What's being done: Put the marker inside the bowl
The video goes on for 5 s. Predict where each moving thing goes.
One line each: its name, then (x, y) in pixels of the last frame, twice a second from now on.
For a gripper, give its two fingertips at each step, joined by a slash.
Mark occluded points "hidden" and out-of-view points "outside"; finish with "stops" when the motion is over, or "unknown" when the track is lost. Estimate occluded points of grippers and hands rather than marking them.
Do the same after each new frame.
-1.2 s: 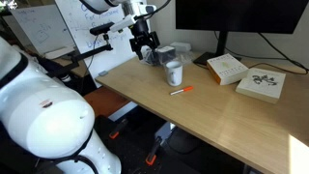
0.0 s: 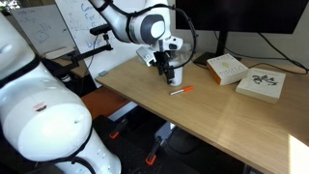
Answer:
white marker with orange cap: (182, 90) (182, 90) (182, 91) (183, 91) (184, 84) (185, 76) (182, 58) (176, 53) (171, 54) (172, 59) (174, 62)
gripper: (170, 83)/(161, 75) (171, 93)/(166, 84) (173, 96)/(170, 91) (174, 94)/(173, 93) (175, 94)/(174, 92) (175, 81)/(175, 79) (168, 59)/(168, 57) (163, 48)/(163, 46) (158, 45)/(158, 42) (164, 50)/(165, 48) (167, 51)/(168, 49)

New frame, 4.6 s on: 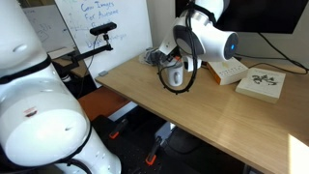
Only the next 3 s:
gripper: (165, 51)/(166, 49) (167, 51)/(168, 49) (167, 50)/(168, 49) (163, 49)/(164, 47) (161, 55)/(162, 53) (163, 62)/(165, 59) (163, 60)/(169, 47)

